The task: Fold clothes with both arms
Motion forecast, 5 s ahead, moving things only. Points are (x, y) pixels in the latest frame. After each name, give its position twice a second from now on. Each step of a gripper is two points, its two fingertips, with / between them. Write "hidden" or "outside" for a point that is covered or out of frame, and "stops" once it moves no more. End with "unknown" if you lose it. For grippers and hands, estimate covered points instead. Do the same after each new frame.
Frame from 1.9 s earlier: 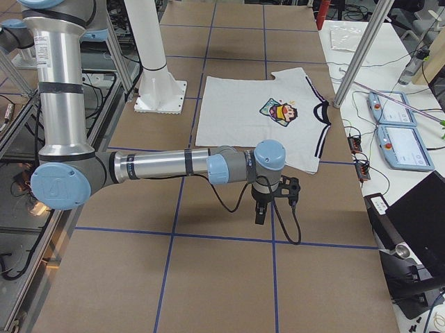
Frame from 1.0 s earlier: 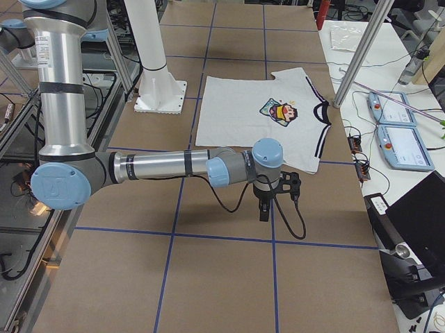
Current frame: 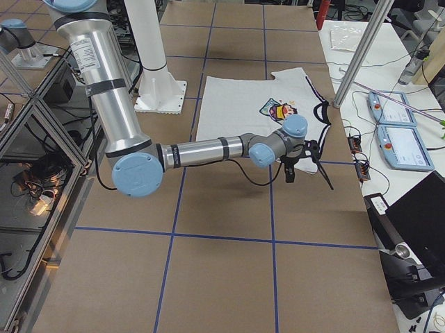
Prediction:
robot's right gripper: (285, 162)/(288, 181) (303, 150)/(305, 167) (307, 153)/(308, 169) (314, 158)/(315, 172) (313, 163)/(313, 176) (312, 168)/(311, 178) (314, 171)/(314, 172) (318, 164)/(318, 164) (306, 142)/(306, 142) (303, 121)/(303, 121) (304, 112)/(304, 112)

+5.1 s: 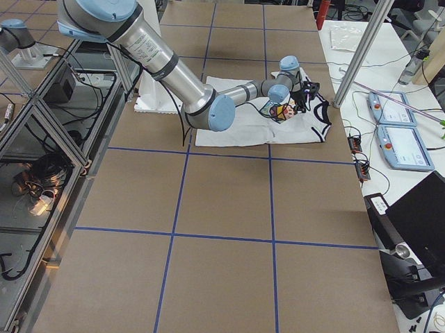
robot's left gripper: outside outside outside (271, 5)/(270, 10) (279, 22)/(279, 27) (283, 42)/(285, 47) (290, 58)/(294, 62) (294, 66)/(298, 70) (295, 67)/(299, 70) (295, 68)/(298, 72) (297, 70)/(297, 71)
robot's right gripper: (304, 112)/(304, 112) (305, 115)/(305, 115) (306, 114)/(304, 118) (305, 102)/(298, 115) (297, 106)/(290, 121) (289, 116)/(283, 131) (287, 121)/(281, 136) (287, 124)/(280, 139) stops

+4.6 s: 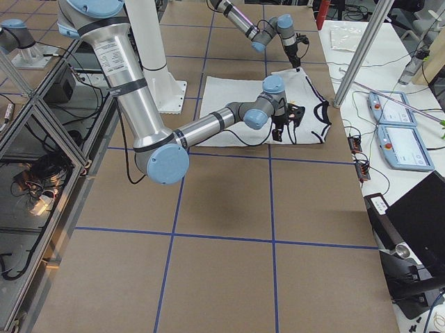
robot's left gripper: (295, 68)/(298, 72) (297, 70)/(297, 71) (299, 71)/(299, 71) (296, 82)/(296, 82) (299, 86)/(299, 86) (301, 88)/(301, 88) (300, 91)/(300, 91) (301, 93)/(301, 93) (298, 94)/(302, 96) (295, 96)/(301, 98) (285, 90)/(290, 93)

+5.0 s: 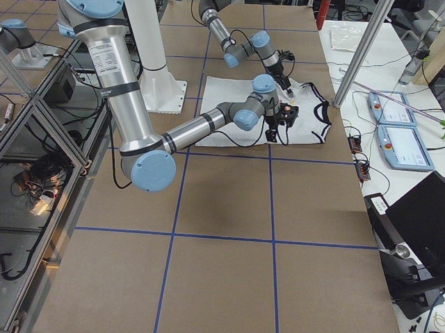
robot's left gripper: (285, 90)/(290, 93) (272, 75)/(276, 78) (261, 61)/(262, 64) (258, 60)/(260, 63) (259, 61)/(260, 64) (259, 62)/(261, 65) (259, 63)/(261, 66) (259, 63)/(261, 66) (259, 64)/(261, 67) (252, 69)/(254, 72) (228, 71)/(231, 75)
robot's right gripper: (282, 126)/(275, 141) (262, 122)/(253, 137) (237, 120)/(226, 134) (214, 122)/(203, 133) (208, 134)/(197, 143) (205, 137)/(194, 145) (202, 138)/(192, 146) (201, 140)/(193, 146) (197, 141)/(197, 142) (196, 137)/(196, 137) (197, 136)/(197, 136)

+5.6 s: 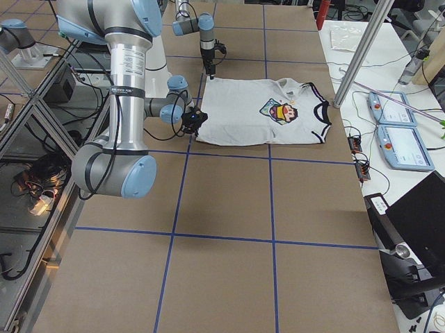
white printed T-shirt: (261, 112) (261, 112) (261, 112) (261, 112) (260, 111) (257, 109) (251, 104) (247, 102) (246, 102) (248, 102) (258, 101)
robot's left gripper: (208, 75)/(212, 80) (206, 76)/(209, 81) (206, 77)/(210, 81) (207, 77)/(210, 81) (209, 78)/(209, 78) (206, 71)/(206, 71) (199, 65)/(199, 66) (194, 65)/(194, 66) (194, 64)/(194, 64) (203, 59)/(204, 59) (233, 53)/(233, 53)
robot's right gripper: (197, 136)/(197, 136) (197, 136)/(197, 136) (197, 136)/(197, 136) (198, 135)/(197, 135) (198, 135)/(198, 135) (198, 128)/(198, 129) (193, 121)/(193, 121) (183, 118)/(183, 118) (177, 116)/(177, 116) (193, 114)/(192, 114) (218, 113)/(218, 113)

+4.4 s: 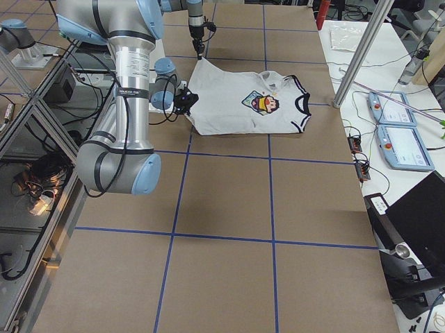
white printed T-shirt: (247, 102) (256, 101) (266, 100) (270, 100) (272, 101) (274, 102) stops
robot's left gripper: (200, 60)/(200, 61) (228, 54)/(228, 54) (258, 50)/(258, 50) (274, 54)/(274, 54) (285, 62)/(285, 62) (289, 67)/(289, 67) (289, 67)/(289, 68) (288, 67)/(290, 68) (287, 66)/(290, 68) (290, 60)/(293, 61) (288, 54)/(291, 55)
robot's right gripper: (189, 115)/(188, 115) (213, 113)/(213, 113) (246, 110)/(245, 110) (269, 113)/(269, 113) (284, 117)/(284, 117) (289, 125)/(289, 125) (290, 129)/(290, 129) (292, 131)/(292, 131) (303, 129)/(298, 136) (297, 117)/(289, 127) (269, 113)/(260, 123)

